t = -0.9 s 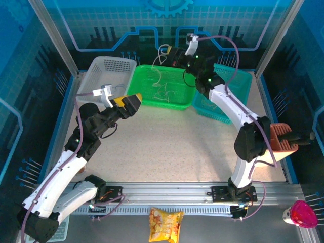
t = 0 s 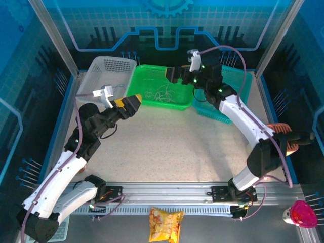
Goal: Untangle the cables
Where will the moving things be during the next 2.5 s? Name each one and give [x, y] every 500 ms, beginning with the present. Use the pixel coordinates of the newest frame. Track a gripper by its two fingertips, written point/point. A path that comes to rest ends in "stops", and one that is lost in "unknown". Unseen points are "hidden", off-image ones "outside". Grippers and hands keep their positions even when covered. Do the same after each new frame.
teal plastic basket: [223, 93] [223, 93] [223, 93] [223, 90] [224, 86] [225, 83]
yellow cable: [215, 99] [215, 99] [215, 99] [215, 96] [216, 92] [217, 89]
robot's left gripper: [129, 98]/[140, 95] [123, 102]/[137, 100] [103, 108]/[123, 106] [99, 118]/[117, 116] [103, 115]/[121, 114] [104, 113]/[121, 112]
robot's right gripper: [167, 70]/[181, 69] [186, 100]/[203, 97] [211, 116]/[231, 115] [214, 117]/[233, 116] [211, 110]/[228, 108] [209, 109]/[226, 106]

